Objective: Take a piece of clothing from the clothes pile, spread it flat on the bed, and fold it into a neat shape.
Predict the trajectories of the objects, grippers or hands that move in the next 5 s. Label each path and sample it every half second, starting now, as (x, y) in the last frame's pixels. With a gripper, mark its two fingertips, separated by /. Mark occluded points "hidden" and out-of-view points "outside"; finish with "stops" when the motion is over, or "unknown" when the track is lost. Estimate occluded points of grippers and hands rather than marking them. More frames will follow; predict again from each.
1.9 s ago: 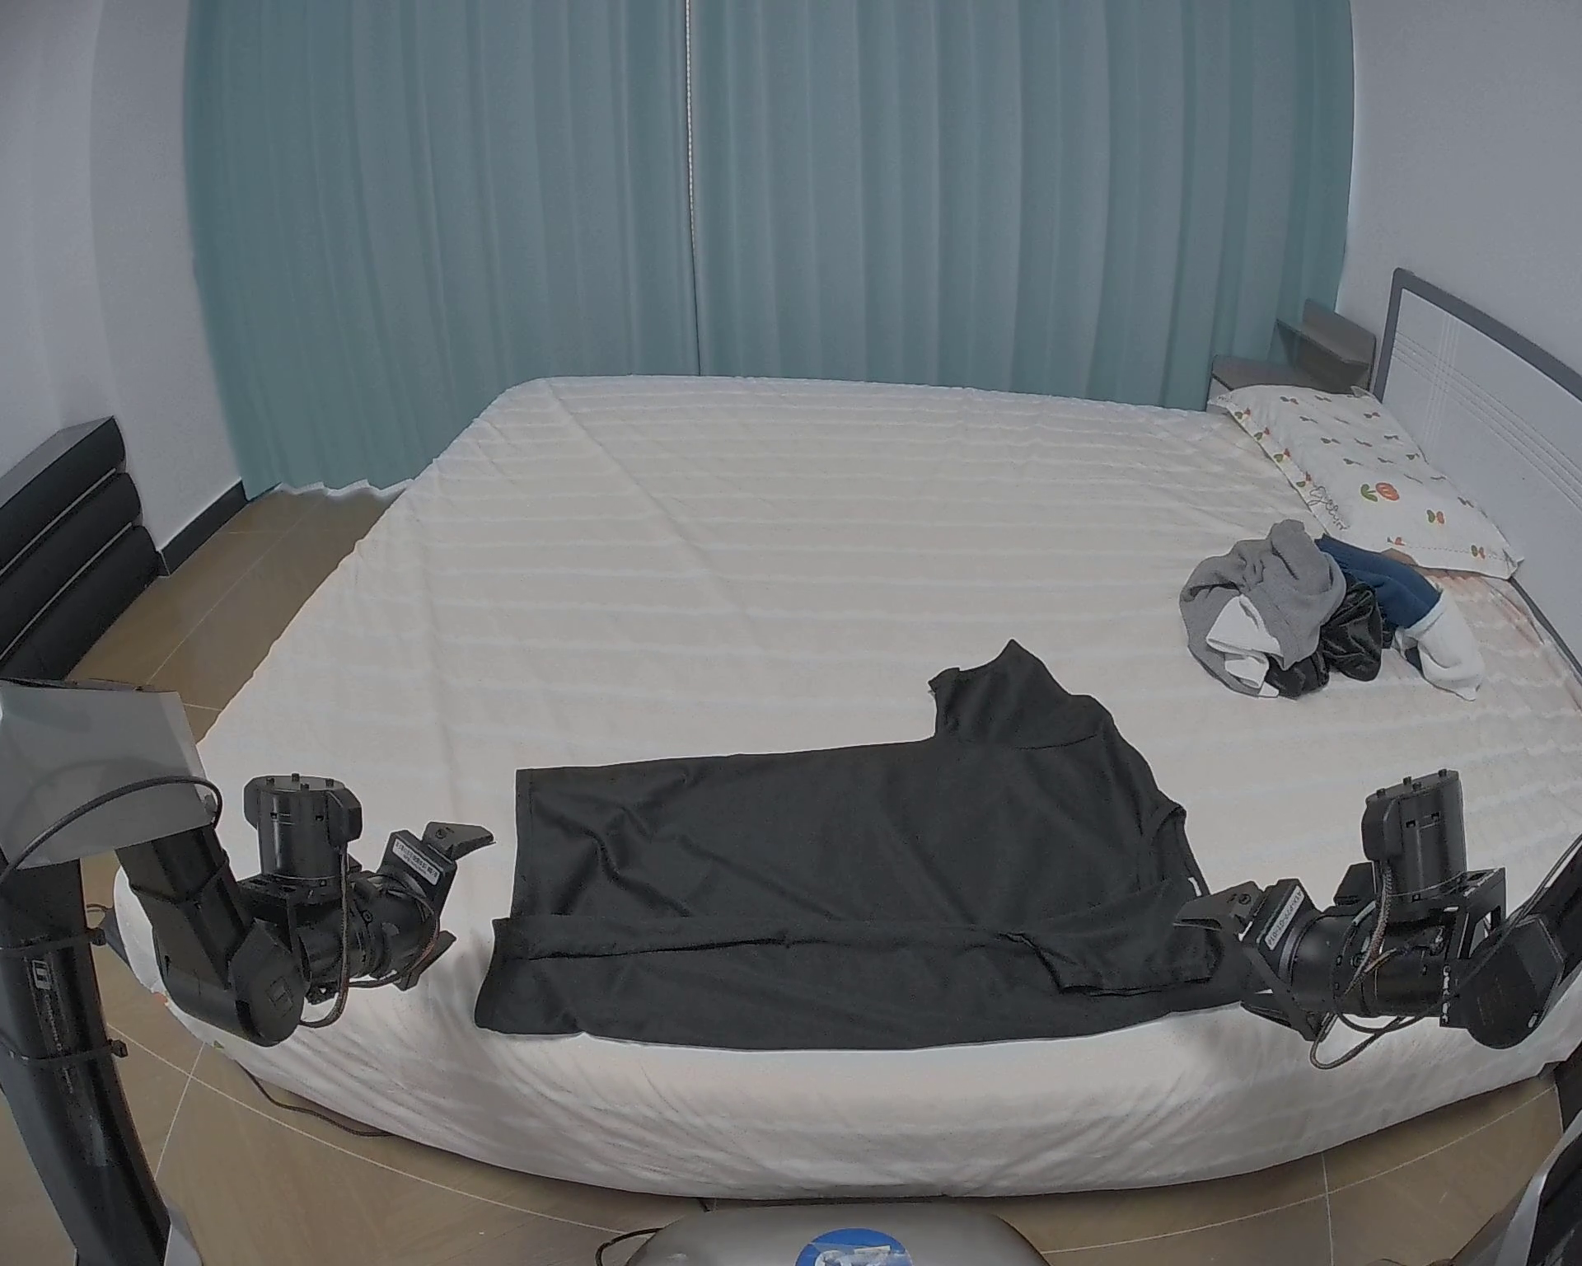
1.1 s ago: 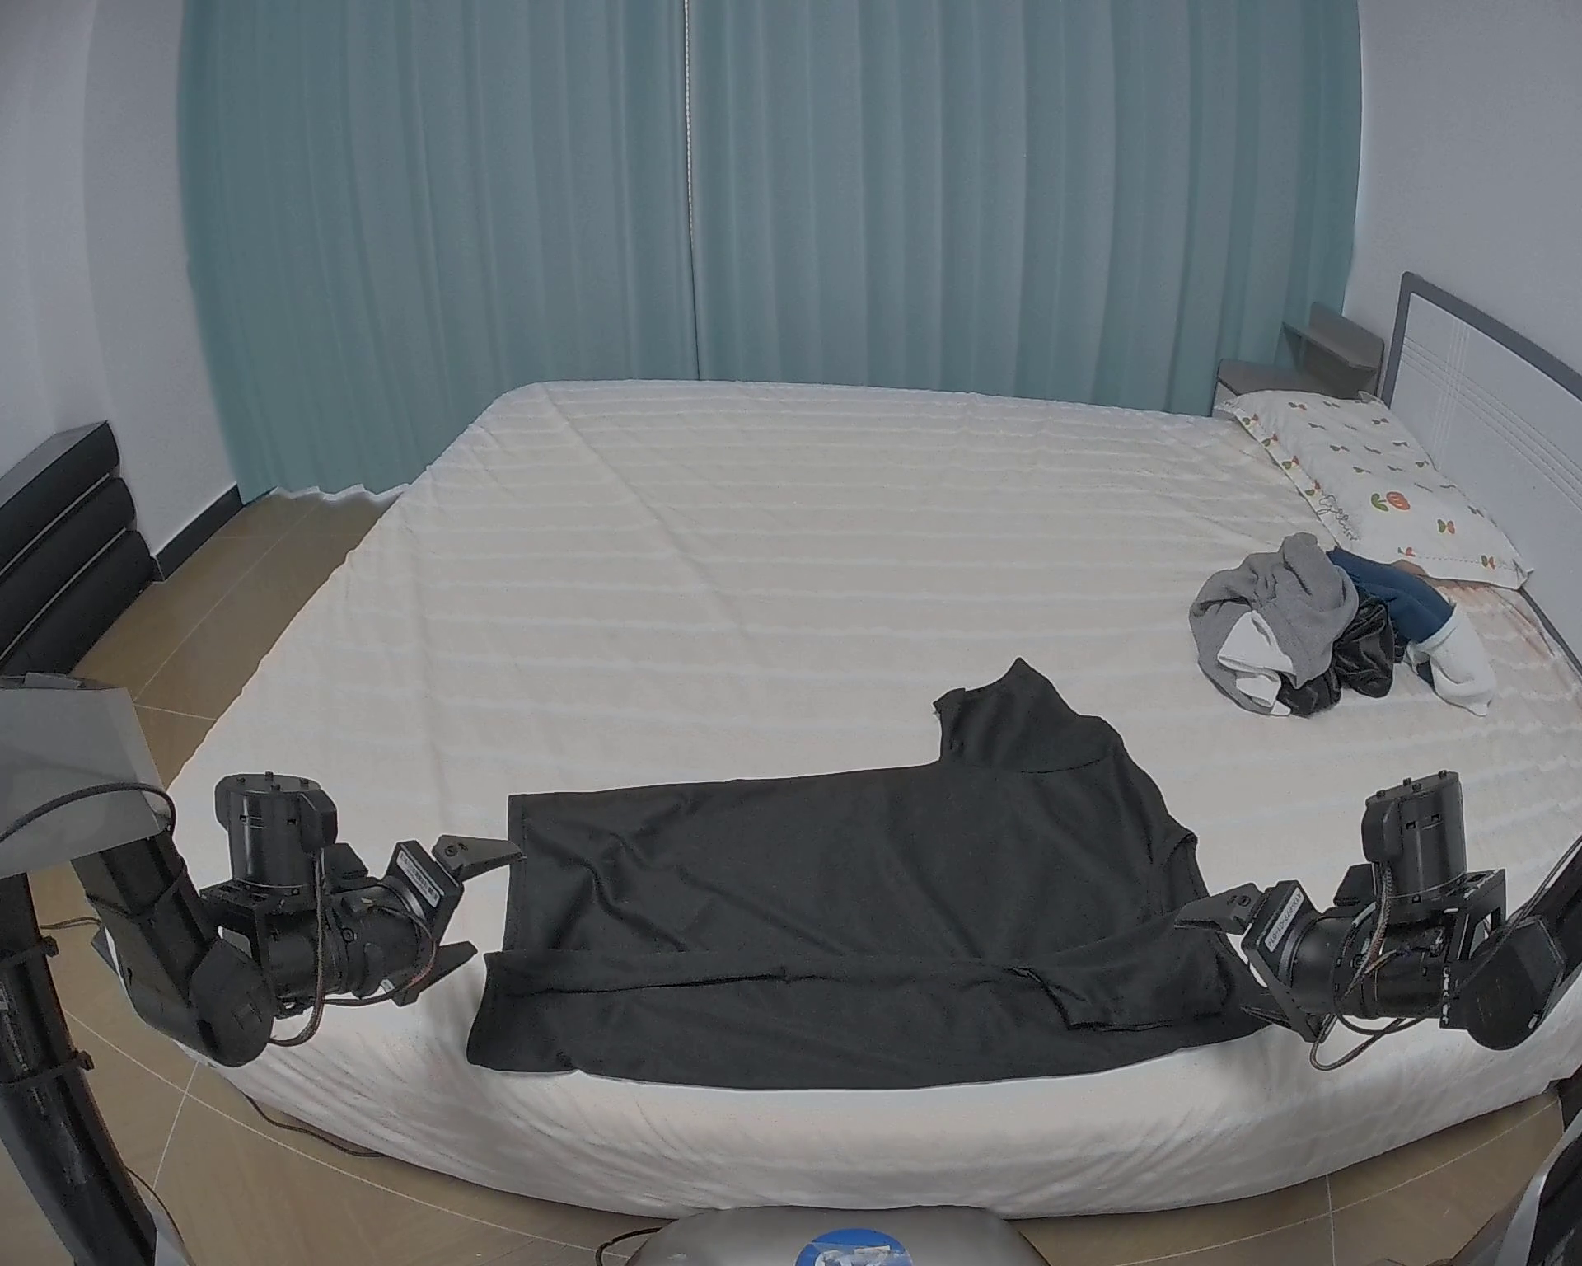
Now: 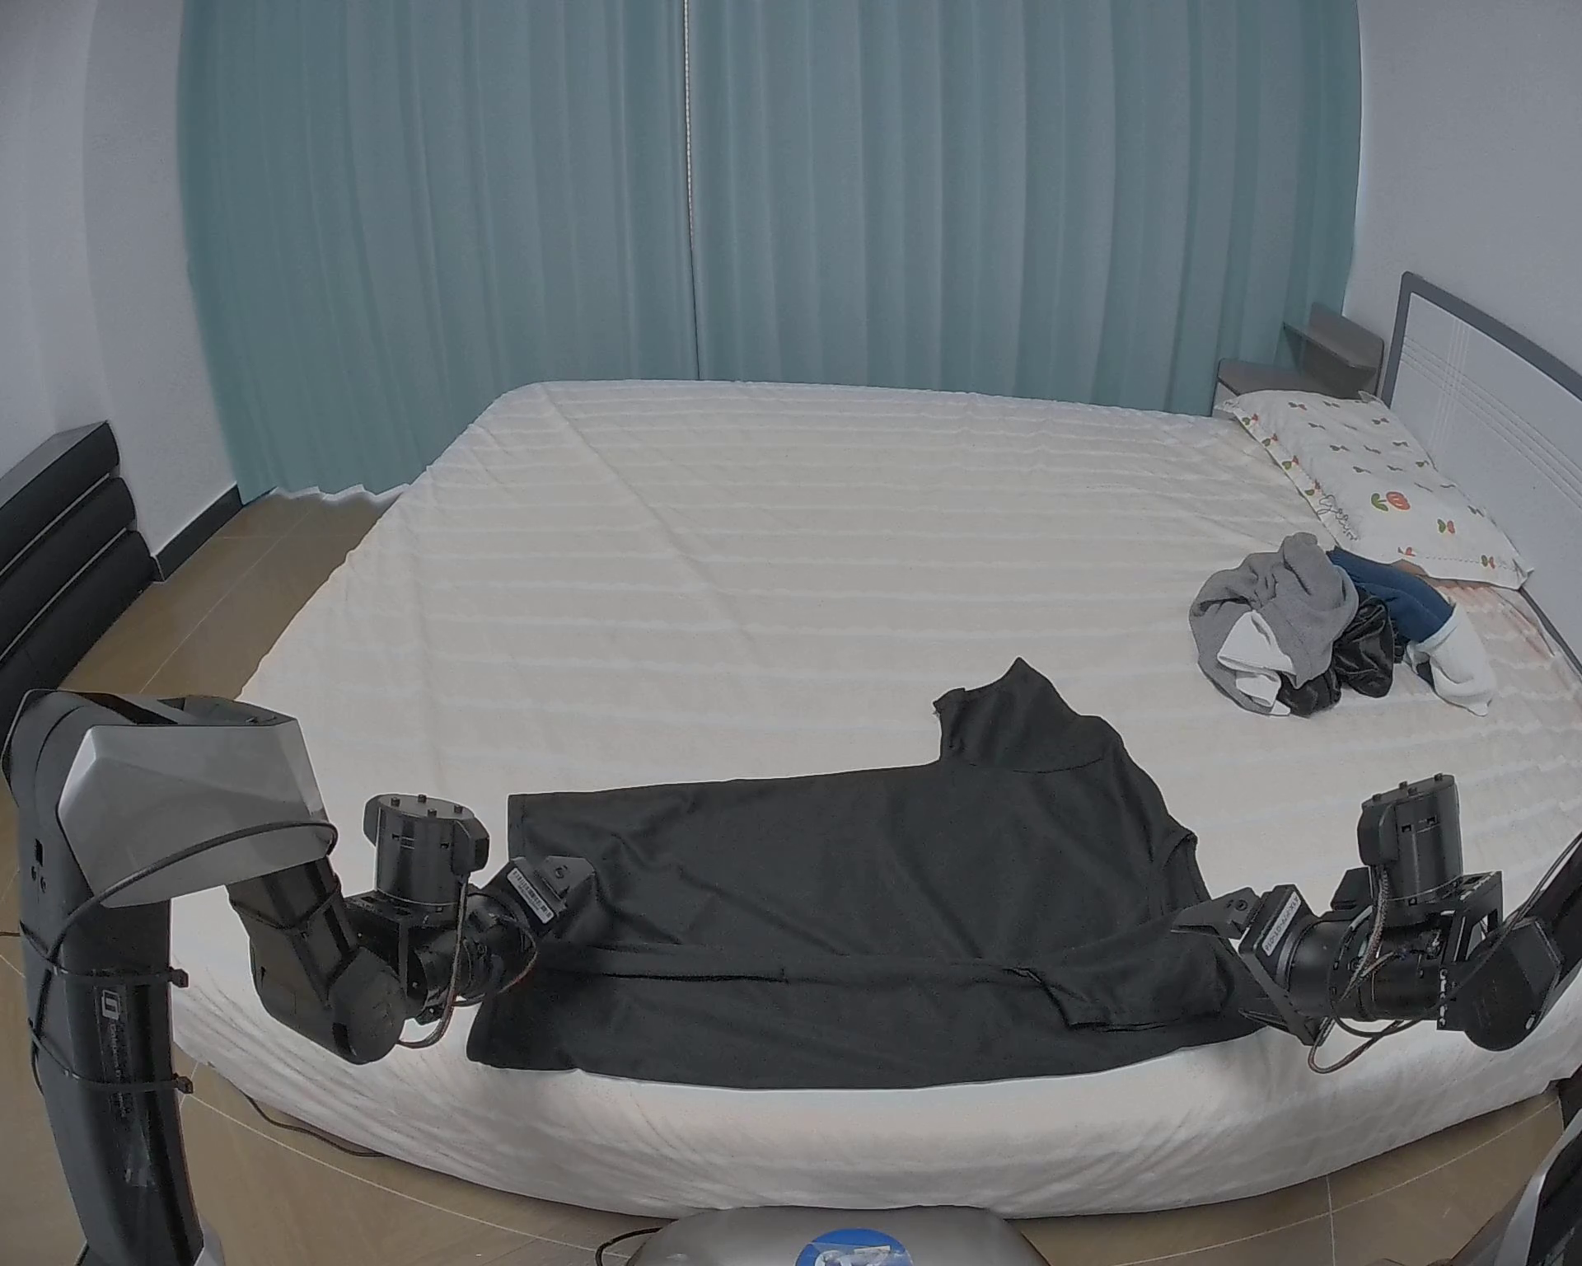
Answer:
black T-shirt: (882, 912) (884, 923) (885, 933) (886, 948) (888, 964) (890, 977) stops
robot's left gripper: (511, 936)/(583, 867) (478, 905)/(527, 816) (447, 908)/(486, 813) (451, 919)/(492, 825) (462, 938)/(507, 847) (463, 940)/(508, 849) (463, 955)/(515, 870) (484, 992)/(554, 924) (511, 988)/(544, 964) (506, 994)/(511, 991) (472, 995)/(477, 992)
robot's right gripper: (1184, 911)/(1245, 993) (1189, 901)/(1249, 984) (1186, 872)/(1251, 946) (1168, 920)/(1241, 956) (1154, 958)/(1223, 975) (1189, 978)/(1204, 982) (1218, 935)/(1221, 936) (1215, 939)/(1218, 940) (1213, 941)/(1217, 943) (1221, 925)/(1224, 926) (1227, 932)/(1230, 933)

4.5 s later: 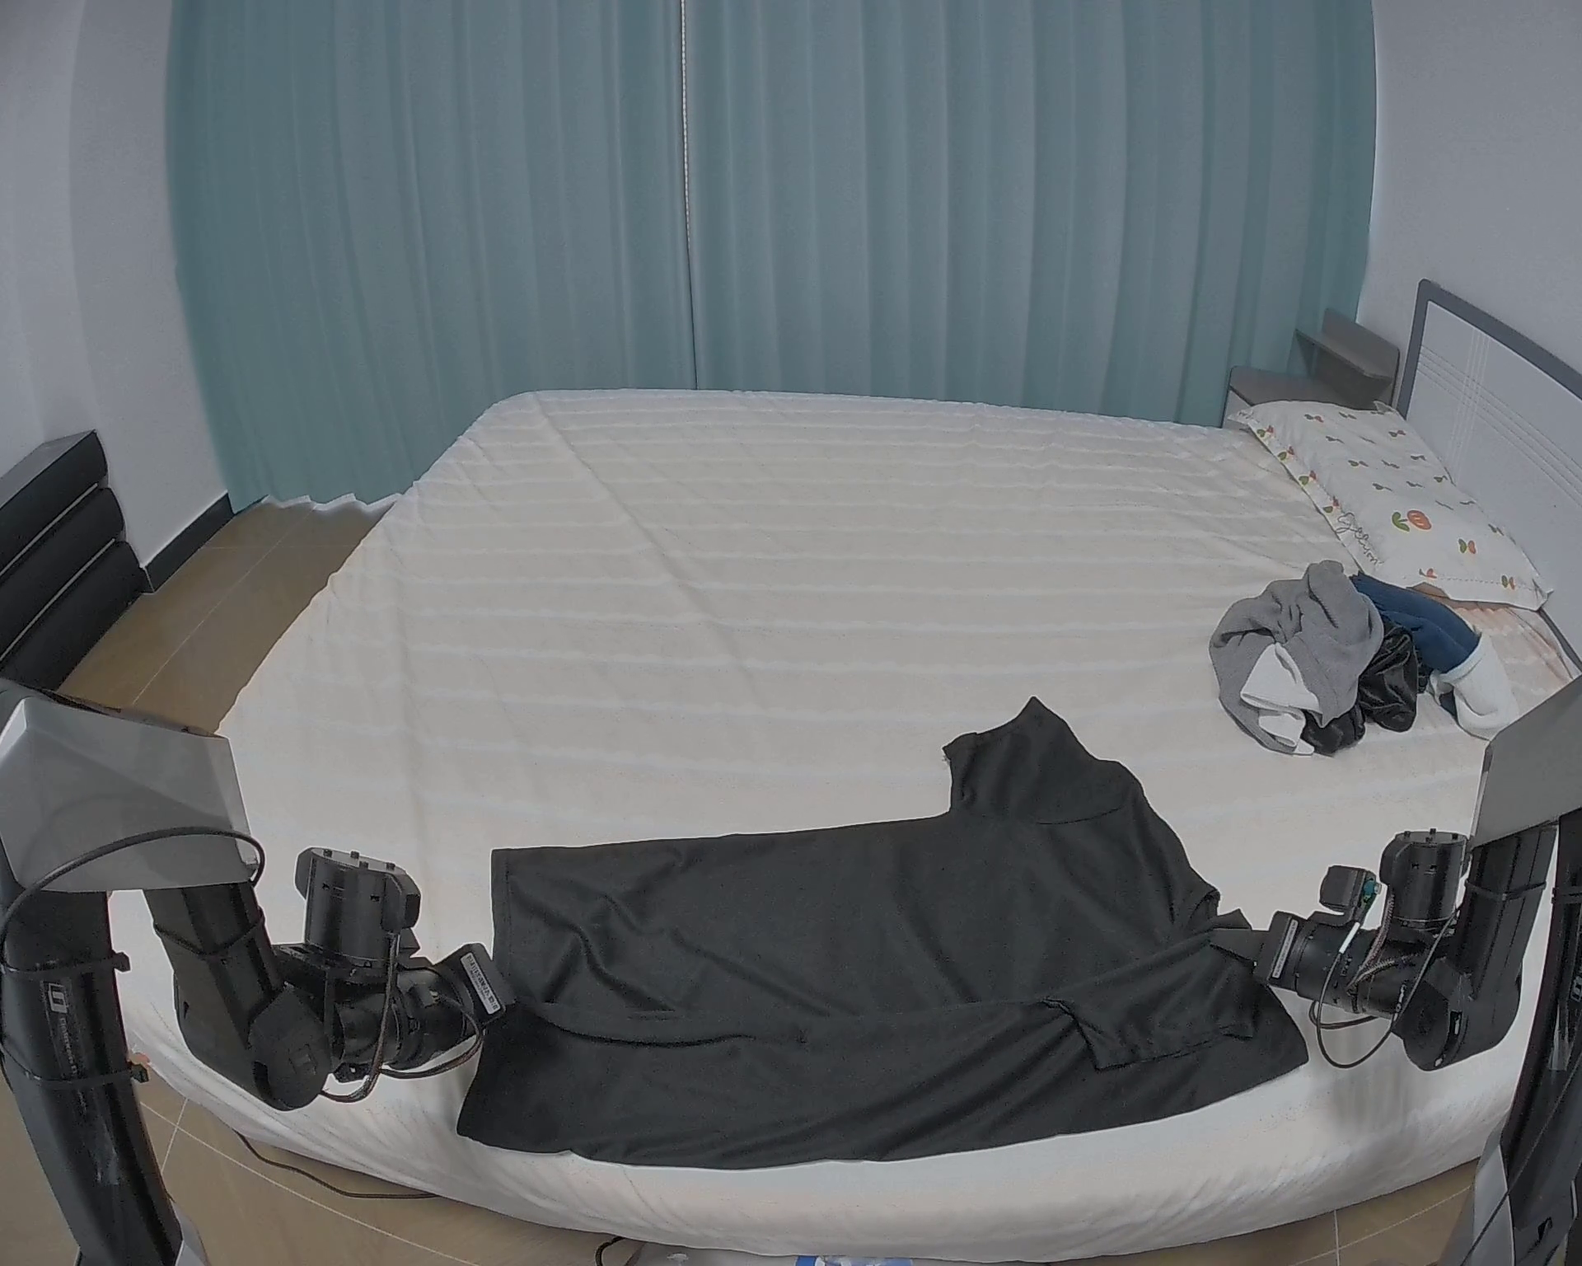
robot's left gripper: (506, 994)/(511, 991) (472, 995)/(477, 992) (436, 1005)/(442, 1003) (419, 1023)/(425, 1021) (417, 1046)/(423, 1044) (441, 1003)/(446, 1000) (468, 1003)/(473, 1000) (473, 1011)/(495, 997) (421, 1005)/(500, 941) (430, 872)/(495, 796) (470, 849)/(533, 780)
robot's right gripper: (1221, 925)/(1224, 926) (1227, 932)/(1230, 933) (1256, 938)/(1259, 939) (1280, 976)/(1283, 977) (1298, 965)/(1301, 966) (1265, 934)/(1268, 934) (1229, 925)/(1233, 926) (1195, 931)/(1222, 937) (1181, 876)/(1239, 907) (1159, 812)/(1218, 855) (1149, 809)/(1211, 852)

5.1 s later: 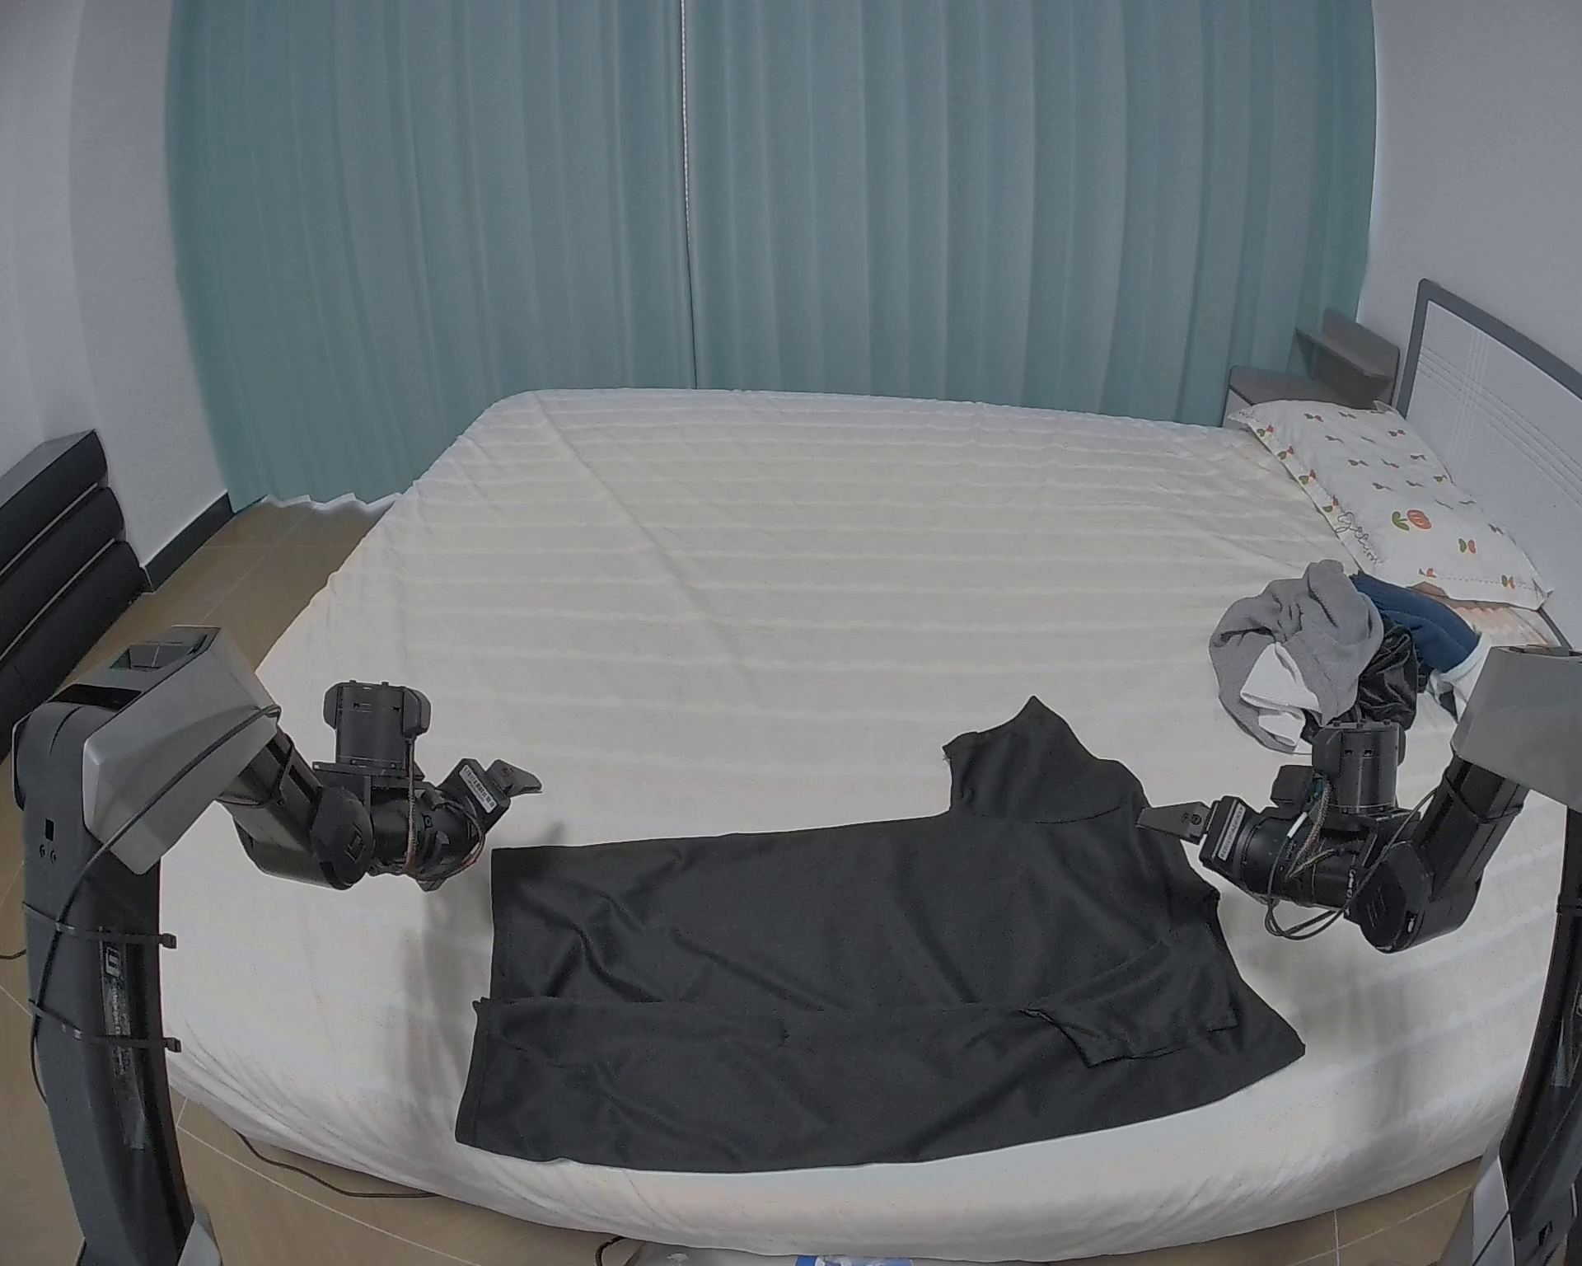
robot's left gripper: (473, 853)/(536, 784) (502, 864)/(558, 815) (505, 791)/(509, 787) (502, 805)/(506, 801) (503, 810)/(507, 805) (501, 810)/(505, 805) (495, 804)/(499, 800) (479, 787)/(483, 782) (479, 806)/(484, 802) (478, 791)/(483, 788) (472, 794)/(476, 791)
robot's right gripper: (1147, 807)/(1208, 851) (1127, 780)/(1190, 824) (1096, 731)/(1163, 774) (1065, 715)/(1134, 755) (1056, 732)/(1119, 768) (1108, 736)/(1111, 739) (1133, 711)/(1136, 714) (1168, 707)/(1170, 710) (1177, 735)/(1180, 738) (1217, 712)/(1219, 715) (1206, 709)/(1208, 712)

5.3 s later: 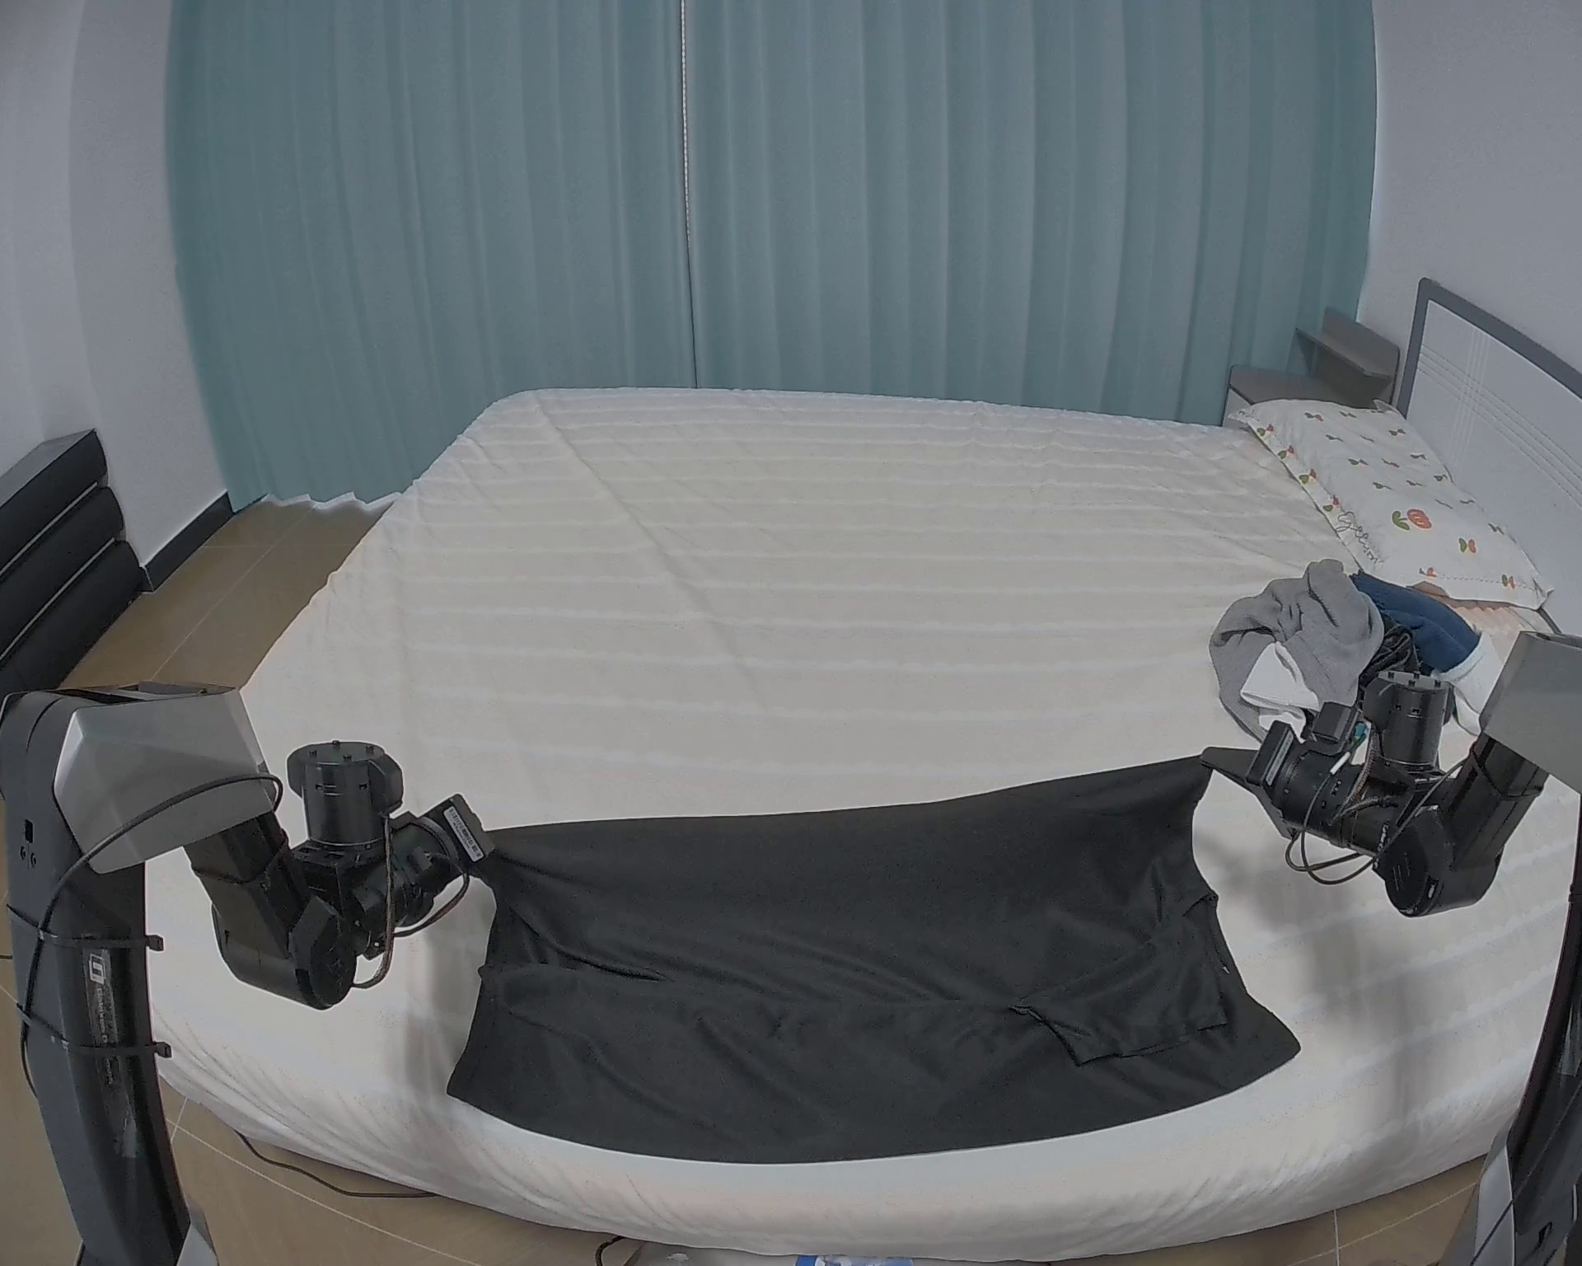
black T-shirt: (875, 969) (872, 1001) (870, 1014) stops
robot's left gripper: (467, 821)/(472, 818) (481, 897)/(486, 895) (486, 951)/(509, 946) (440, 949)/(520, 898) (439, 931)/(496, 858) (441, 947)/(499, 876) (441, 953)/(498, 882) (438, 929)/(496, 858) (438, 921)/(505, 850) (445, 964)/(521, 897) (471, 968)/(531, 918)
robot's right gripper: (1212, 743)/(1215, 746) (1214, 846)/(1216, 848) (1206, 913)/(1213, 915) (1195, 849)/(1251, 877) (1124, 847)/(1190, 874) (1138, 891)/(1154, 897) (1181, 907)/(1184, 908) (1163, 875)/(1228, 903) (1211, 857)/(1276, 913) (1200, 901)/(1261, 969) (1182, 916)/(1245, 983)

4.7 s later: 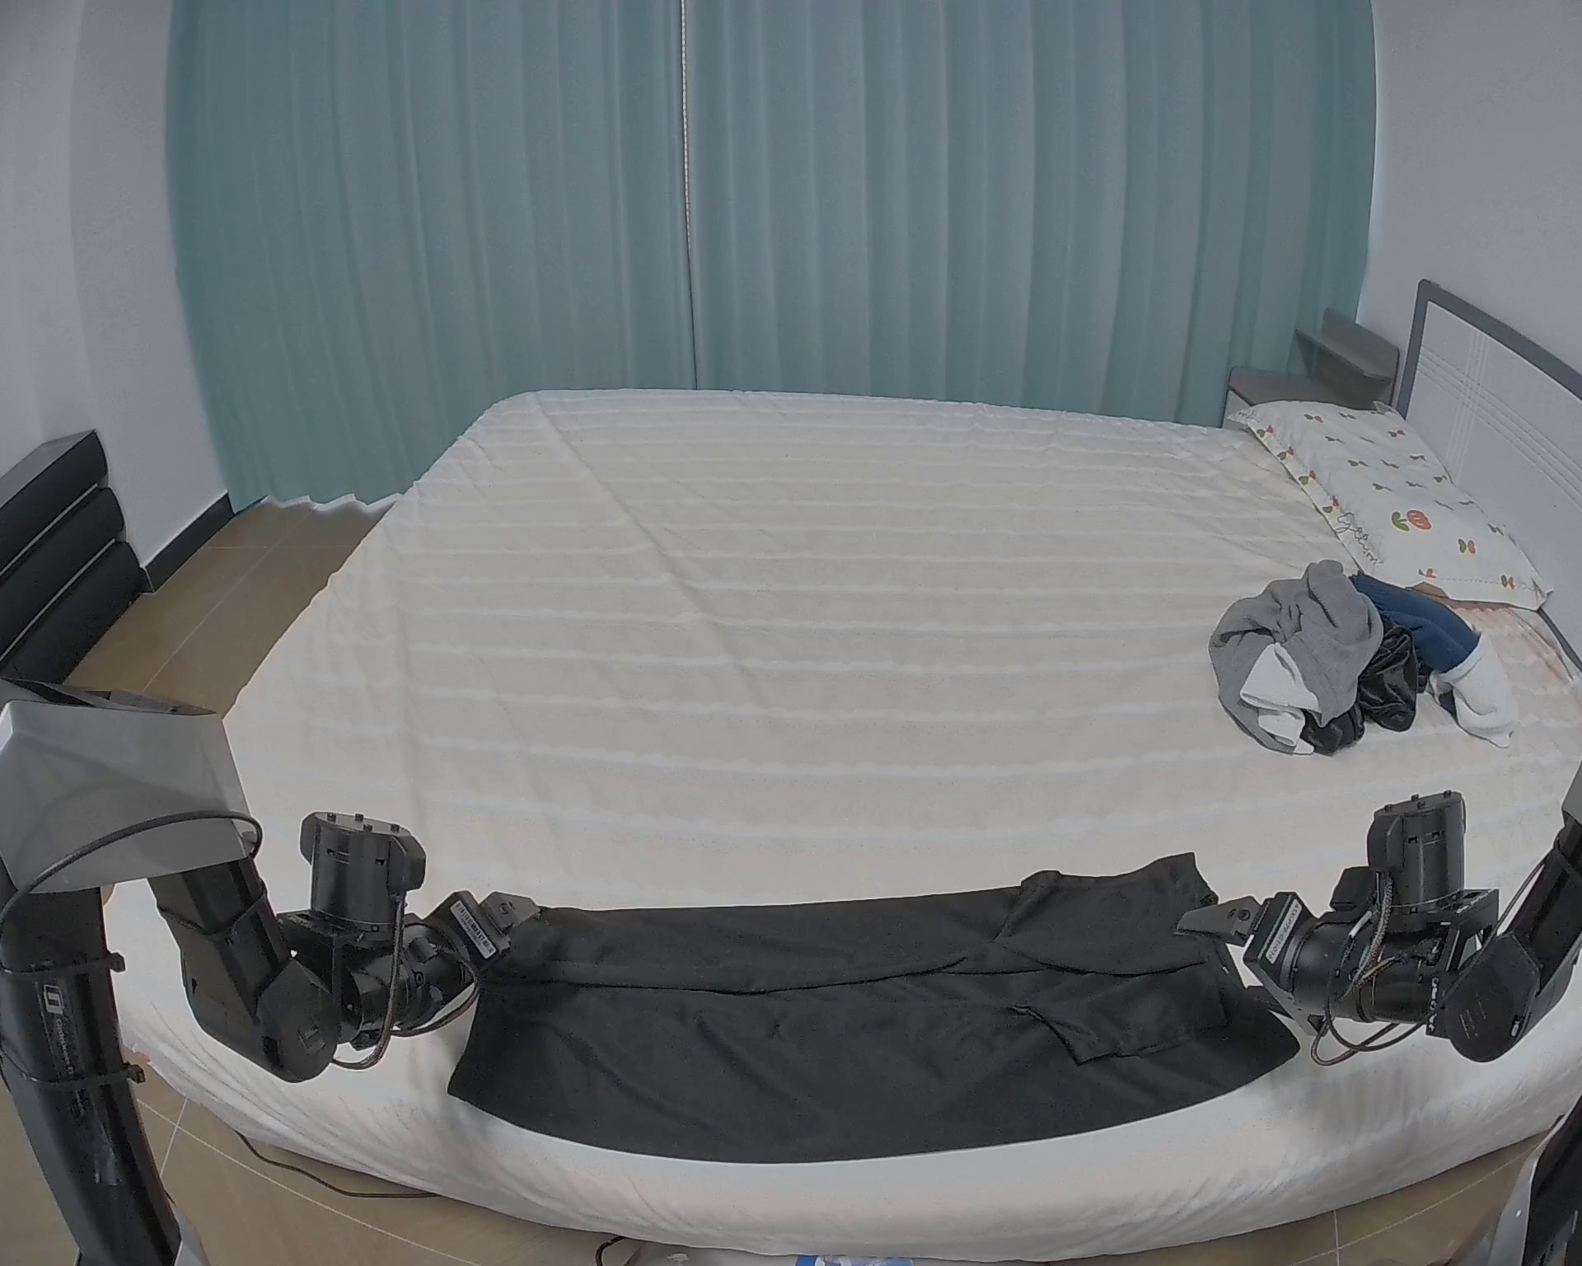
black T-shirt: (870, 1016) (870, 1016) (870, 1015) (870, 1014) (870, 1014) (867, 993) (866, 979) (870, 1007) stops
robot's left gripper: (455, 973)/(532, 907) (487, 944)/(496, 937) (481, 912)/(486, 908) (481, 890)/(484, 886) (480, 888)/(484, 884) (486, 839)/(490, 834) (465, 786)/(469, 781) (463, 917)/(469, 914) (477, 969)/(483, 967) (472, 968)/(478, 966) (466, 1002)/(489, 998)
robot's right gripper: (1189, 913)/(1251, 980) (1176, 913)/(1239, 985) (1129, 888)/(1188, 973) (1100, 896)/(1160, 979) (1122, 915)/(1138, 936) (1133, 852)/(1135, 857) (1154, 790)/(1156, 795) (1156, 911)/(1159, 915) (1155, 935)/(1159, 938) (1174, 919)/(1177, 923) (1159, 923)/(1185, 945)

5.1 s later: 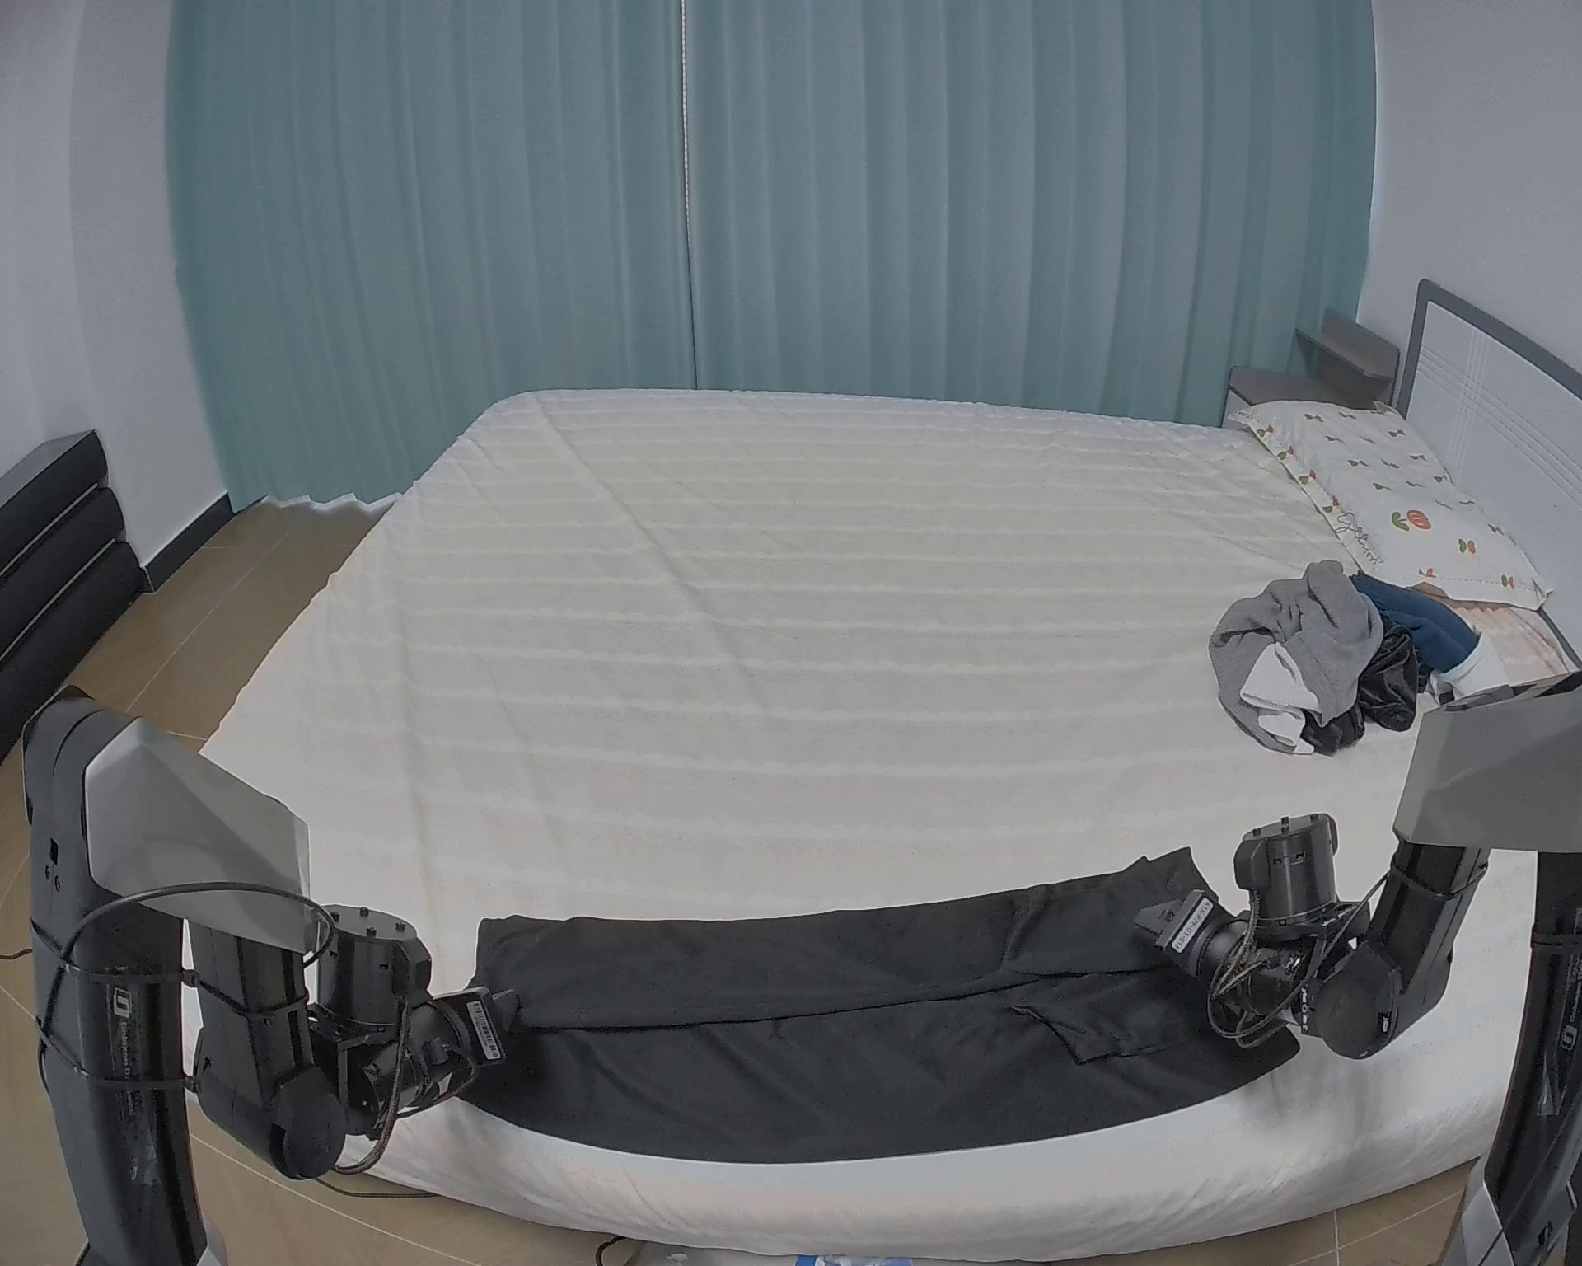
black T-shirt: (870, 1019) (870, 1019) (870, 1019) (869, 1018) (868, 1016) (866, 997) (864, 974) (862, 952) (860, 937) stops
robot's left gripper: (448, 1007)/(507, 996) (424, 936)/(511, 891) (466, 933)/(537, 870) (487, 927)/(522, 900) (483, 895)/(487, 891) (450, 925)/(510, 859) (436, 944)/(494, 868) stops
robot's right gripper: (1147, 909)/(1200, 956) (1198, 848)/(1254, 927) (1198, 862)/(1251, 945) (1196, 863)/(1249, 945) (1198, 859)/(1251, 942) (1199, 862)/(1251, 945) (1193, 879)/(1248, 960) (1144, 908)/(1199, 991) (1114, 896)/(1171, 977) (1113, 902)/(1154, 958) (1146, 936)/(1149, 940)

